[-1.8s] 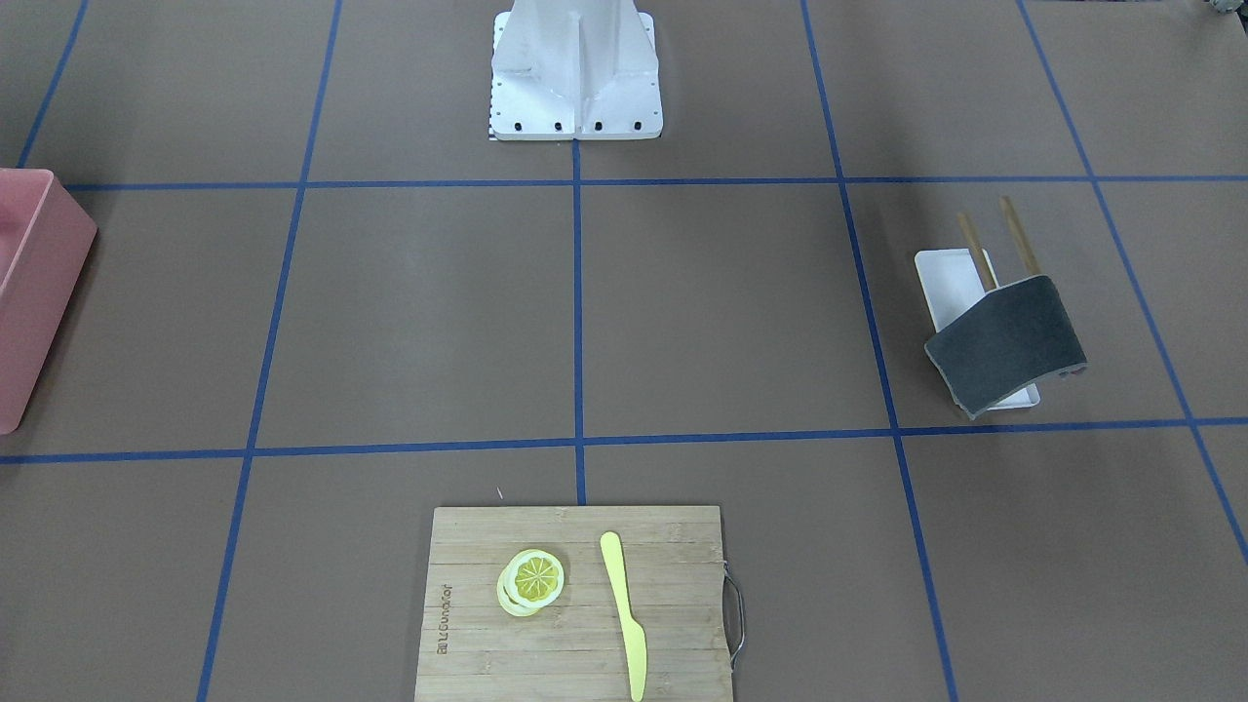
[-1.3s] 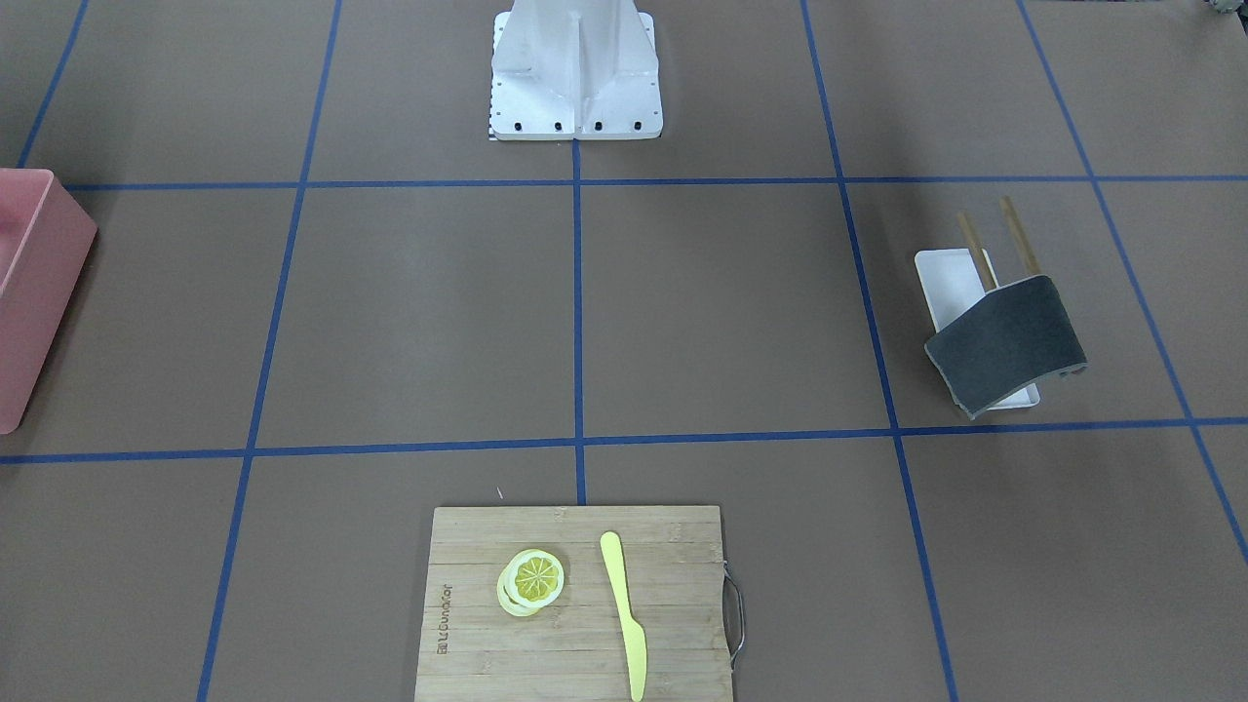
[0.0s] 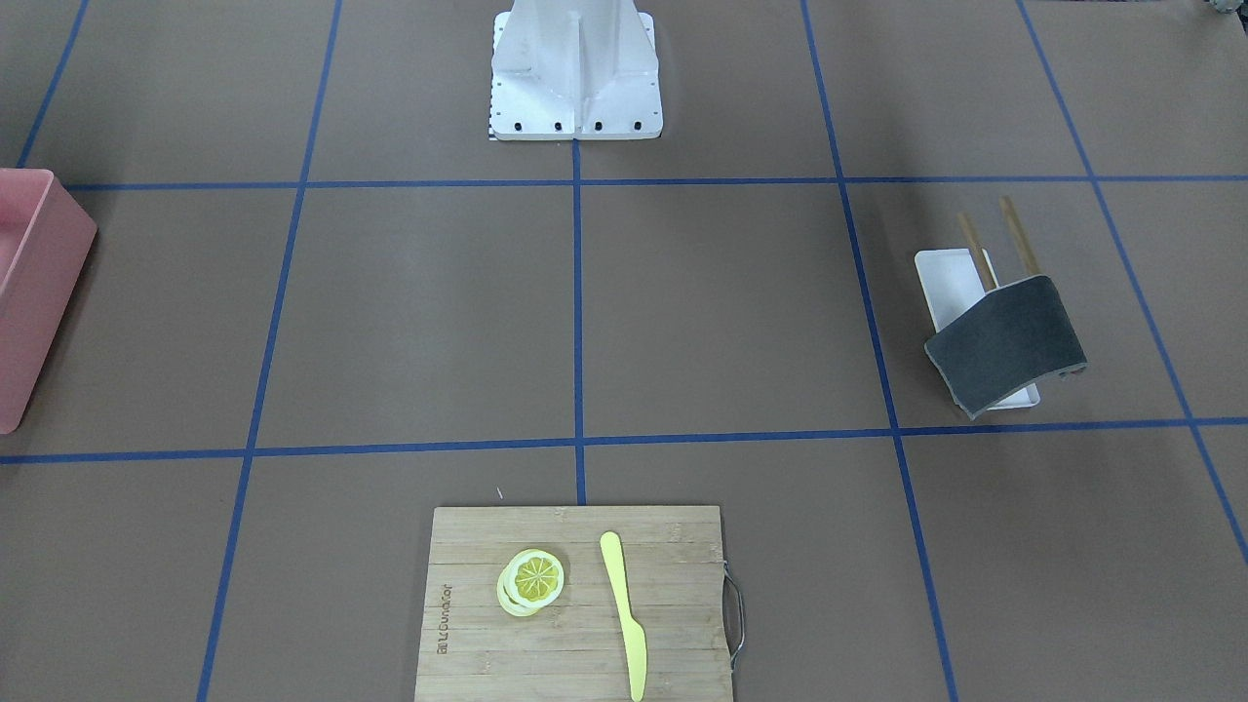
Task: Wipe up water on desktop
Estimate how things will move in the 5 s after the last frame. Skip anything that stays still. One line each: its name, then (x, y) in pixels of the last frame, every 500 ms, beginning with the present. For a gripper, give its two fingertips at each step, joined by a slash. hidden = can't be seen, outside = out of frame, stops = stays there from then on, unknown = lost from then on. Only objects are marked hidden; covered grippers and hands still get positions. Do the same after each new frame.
dark gray cloth: (1006, 345) (1006, 345) (1006, 345) (1006, 345) (1006, 345) (1006, 345) (1006, 345) (1025, 333) (1048, 318) (1072, 303) (1006, 336)
robot's left gripper: outside outside outside outside/(1202, 287) (1124, 299)/(1080, 300) (1087, 306)/(1044, 307) (1065, 312)/(1039, 313) (1050, 315)/(1043, 315) (1060, 301)/(1057, 300) (1124, 272)/(1122, 272) (1082, 301)/(1082, 302)

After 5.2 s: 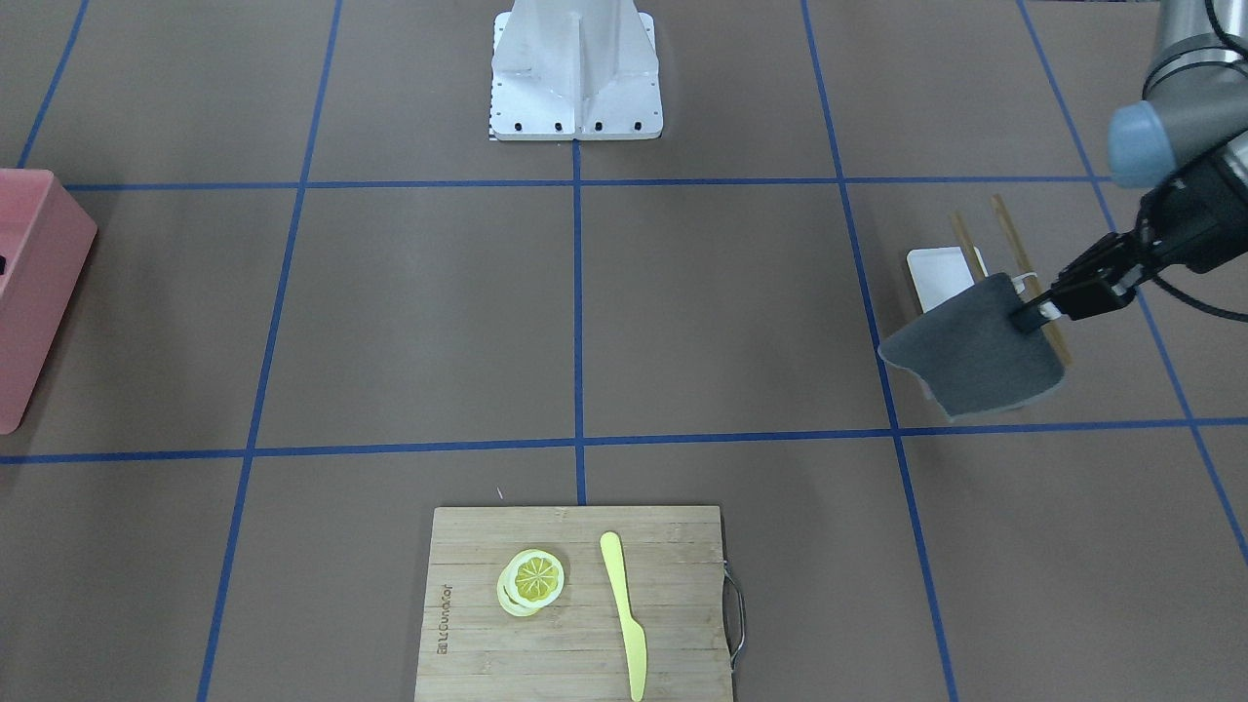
dark gray cloth: (977, 351) (825, 351) (690, 338) (599, 299) (536, 273) (530, 268) (524, 264) (479, 278) (398, 310) (332, 332) (310, 325)
robot's left gripper: (1016, 323)/(1016, 324) (819, 338)/(818, 339) (687, 309)/(685, 311) (609, 277)/(607, 279) (541, 250)/(539, 252) (519, 240)/(517, 241) (517, 242)/(515, 244) (533, 255)/(519, 269) (605, 274)/(570, 319) (725, 271)/(680, 312) (823, 283)/(775, 320)
robot's right gripper: (0, 273)/outside (223, 269)/(141, 336) (429, 242)/(370, 307) (496, 209)/(446, 273) (514, 199)/(465, 263) (518, 202)/(473, 262) (511, 226)/(495, 247) (504, 232)/(502, 235) (431, 264)/(428, 266) (244, 322)/(241, 324) (140, 338)/(138, 340)

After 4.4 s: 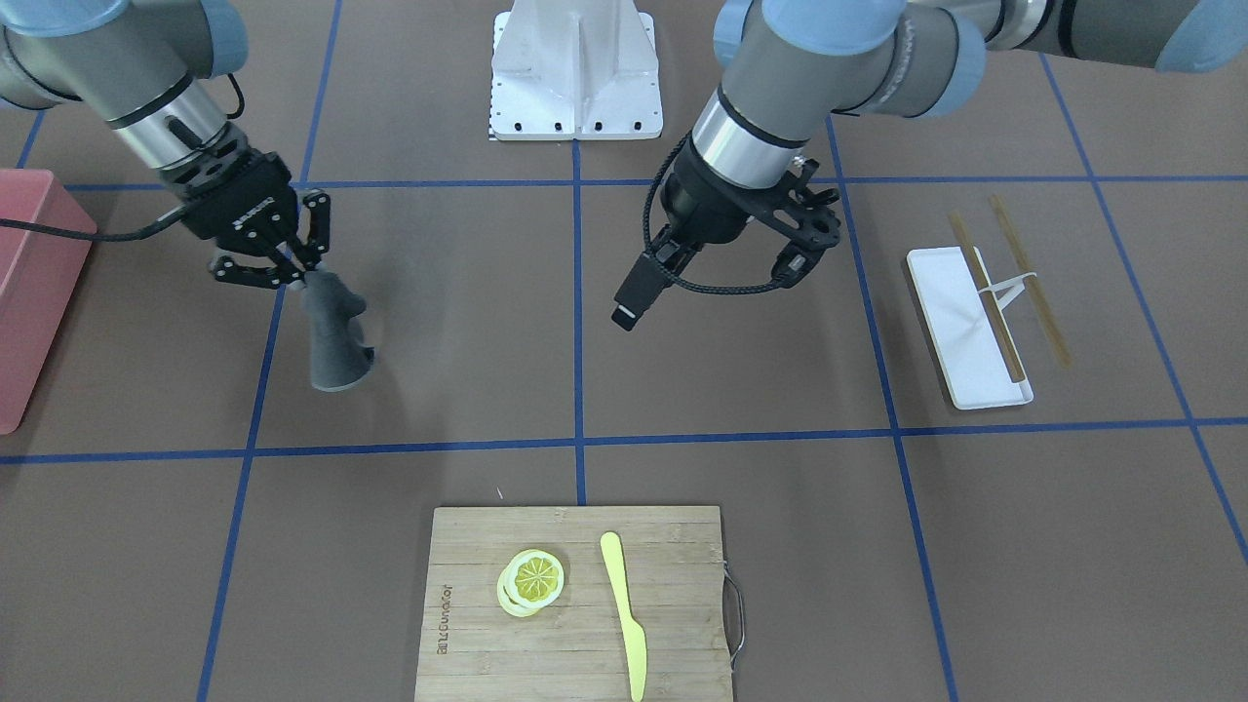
dark gray cloth: (337, 333) (315, 327) (293, 320) (271, 313) (300, 305) (335, 297) (324, 335) (309, 378) (312, 386) (343, 339) (374, 292)
robot's left gripper: (690, 274)/(647, 317) (801, 280)/(754, 318) (869, 293)/(821, 328) (904, 304)/(856, 340) (930, 310)/(880, 345) (928, 308)/(876, 342) (923, 308)/(872, 341) (925, 308)/(874, 342) (931, 310)/(881, 345) stops
robot's right gripper: (293, 310)/(290, 312) (139, 340)/(136, 342) (206, 320)/(203, 322) (326, 272)/(325, 274) (412, 213)/(410, 214) (371, 272)/(369, 273) (302, 356)/(300, 357) (278, 409)/(276, 410) (369, 365)/(367, 367) (435, 289)/(433, 291) (424, 259)/(422, 261)

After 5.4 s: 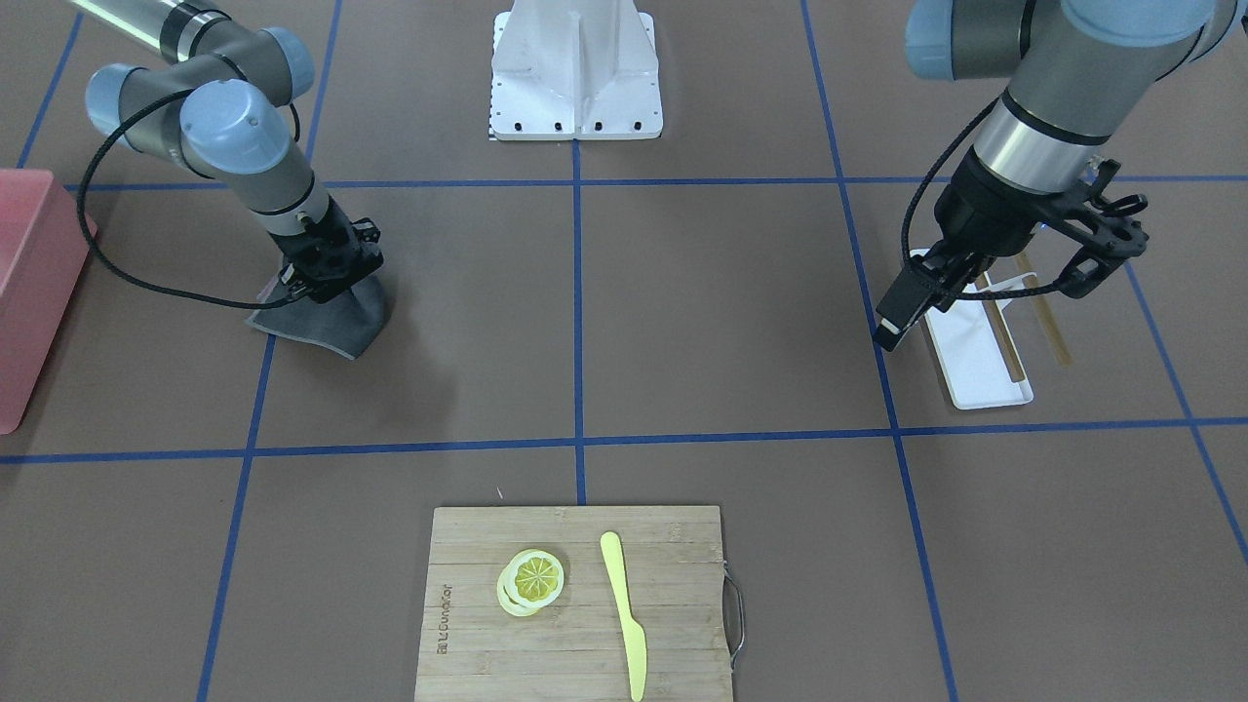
dark gray cloth: (324, 312) (213, 369) (131, 350) (52, 319) (0, 298) hidden hidden hidden (0, 269) stops
robot's left gripper: (931, 309)/(881, 344) (928, 309)/(877, 342) (928, 309)/(877, 343) (964, 305)/(909, 335) (1166, 285)/(1092, 302) outside outside outside outside stops
robot's right gripper: (362, 291)/(360, 293) (248, 340)/(246, 342) (150, 365)/(147, 367) outside outside outside outside outside outside outside outside

